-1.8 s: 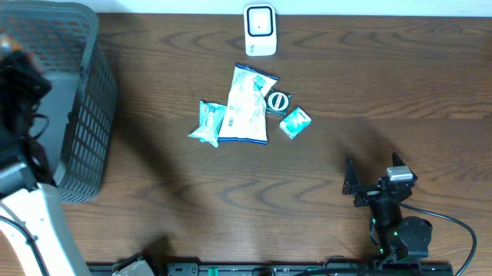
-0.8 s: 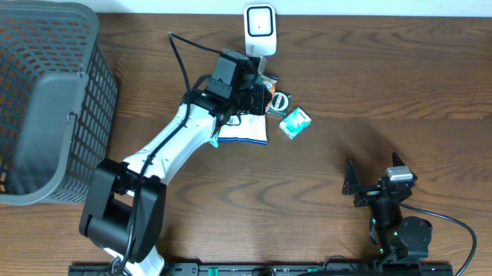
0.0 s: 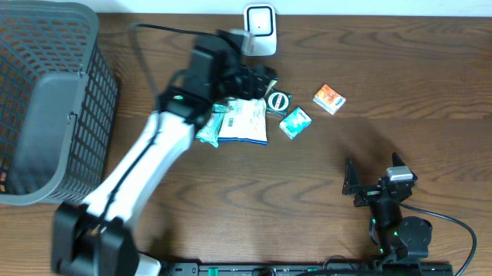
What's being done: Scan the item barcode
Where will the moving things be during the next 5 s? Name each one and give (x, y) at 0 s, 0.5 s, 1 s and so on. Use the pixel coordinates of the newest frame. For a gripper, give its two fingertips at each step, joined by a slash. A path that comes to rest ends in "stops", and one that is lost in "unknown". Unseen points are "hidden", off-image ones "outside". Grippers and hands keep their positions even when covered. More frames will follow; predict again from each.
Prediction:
robot's left gripper: (243, 66)/(270, 70) (163, 112)/(198, 101) (152, 134)/(189, 122) stops
robot's right gripper: (348, 159)/(389, 154) (348, 159)/(389, 154) (348, 159)/(389, 154) (352, 157)/(395, 155) (393, 147)/(443, 149) (440, 107)/outside (280, 89)/(281, 55) (272, 77)/(290, 62) (248, 96)/(278, 91) (241, 110)/(269, 109) (243, 109)/(267, 109)

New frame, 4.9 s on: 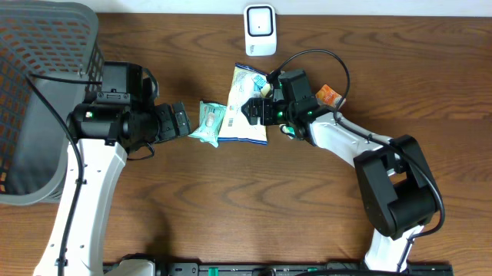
large white and yellow snack bag: (248, 104) (247, 104) (247, 104) (246, 104) (244, 105) (242, 87) (240, 65) (233, 67) (231, 69) (232, 71) (241, 68)
robot's right gripper: (243, 110)/(269, 109) (245, 104)/(268, 107) (279, 89)/(302, 94) (247, 107)/(277, 108) (241, 115)/(246, 115) (248, 88)/(248, 88) (238, 80)/(238, 80) (234, 82)/(234, 82) (234, 82)/(234, 82) (237, 84)/(237, 84) (238, 84)/(238, 84)

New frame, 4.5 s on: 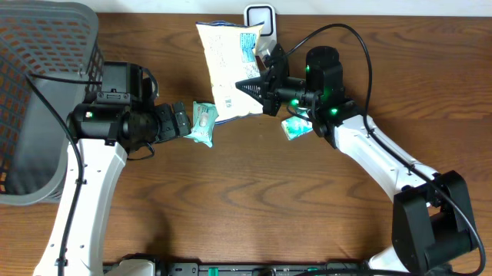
large white and yellow snack bag: (232, 71) (241, 68) (250, 66) (262, 65) (281, 71) (281, 67) (264, 79) (247, 91) (238, 104) (241, 118) (240, 121)
robot's right gripper: (237, 84)/(237, 84) (238, 84)/(238, 84) (247, 76)/(247, 76) (256, 76)/(256, 76) (285, 80)/(285, 80) (283, 91)/(283, 91) (251, 121)/(260, 110) (235, 124)/(253, 107) (245, 98)/(270, 81) (238, 122)/(249, 113) (236, 109)/(259, 92)

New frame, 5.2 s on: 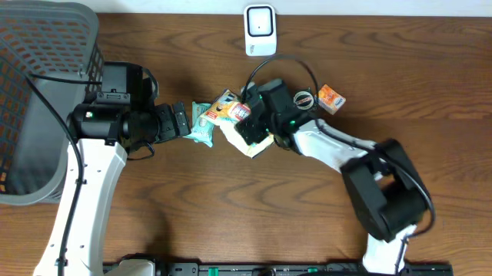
large white and yellow snack bag: (239, 123) (236, 119) (251, 56) (250, 16) (258, 5) (270, 3) (378, 26) (445, 69) (457, 76) stops
robot's right gripper: (235, 128)/(256, 112) (240, 122)/(240, 122) (264, 35)/(264, 35) outside (271, 2)/(271, 2) outside (388, 5)/(388, 6) (448, 48)/(476, 71) (322, 58)/(346, 69) (237, 84)/(266, 79) (199, 112)/(228, 111)

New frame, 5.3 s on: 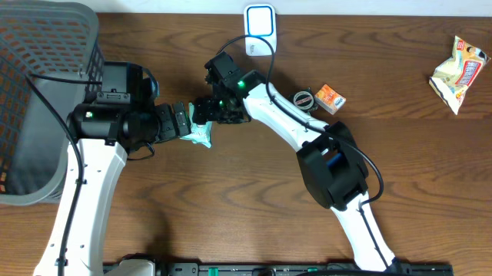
mint green wipes pouch: (200, 124) (201, 126) (224, 123) (268, 110) (268, 110) (268, 110) (269, 110) (269, 109) (247, 110) (257, 121) (264, 118)
small teal tissue pack: hidden (299, 126) (299, 126) (299, 126) (299, 126) (299, 126) (299, 126) (301, 126) (311, 126) stops
robot's right gripper: (194, 120)/(219, 120) (201, 128)/(206, 128) (227, 121)/(238, 122) (260, 101)/(277, 101) (242, 106)/(265, 98) (246, 118)/(270, 105) (260, 113)/(282, 102) (277, 109)/(279, 109) (238, 105)/(239, 105) (259, 112)/(266, 117) (267, 96)/(284, 102)

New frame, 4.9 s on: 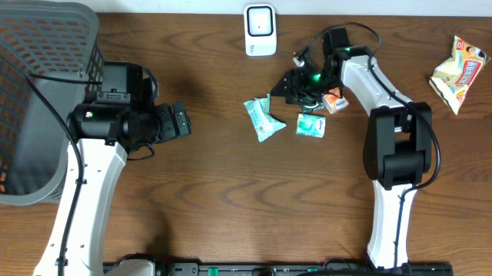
mint green wipes pouch: (264, 118) (264, 118) (265, 119) (248, 86) (248, 63) (261, 19) (269, 8) (277, 6) (283, 6) hidden hidden
robot's right gripper: (271, 93)/(285, 100) (252, 110)/(271, 111) (263, 117)/(263, 117) (246, 82)/(246, 82) (249, 69)/(249, 69) (261, 13)/(261, 13) outside (266, 5)/(266, 5) outside (430, 37)/(444, 37) (386, 54)/(420, 63)

